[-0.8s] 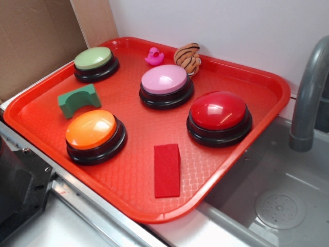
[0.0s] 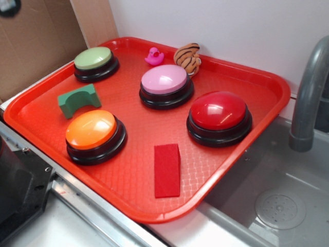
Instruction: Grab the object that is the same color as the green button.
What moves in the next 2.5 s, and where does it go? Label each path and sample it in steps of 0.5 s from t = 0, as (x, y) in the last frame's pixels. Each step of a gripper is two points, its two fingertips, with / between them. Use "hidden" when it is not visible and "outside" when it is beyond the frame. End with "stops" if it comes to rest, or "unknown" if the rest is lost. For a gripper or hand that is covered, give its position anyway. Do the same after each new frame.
green arch block: (79, 101) (79, 101) (79, 101) (79, 100) (76, 98) (53, 78)
robot's right gripper: outside/(12, 16) (2, 47)/(15, 68) (46, 69)/(55, 89) (67, 84)/(75, 102) (80, 98)/(85, 111) (47, 70)/(54, 79)

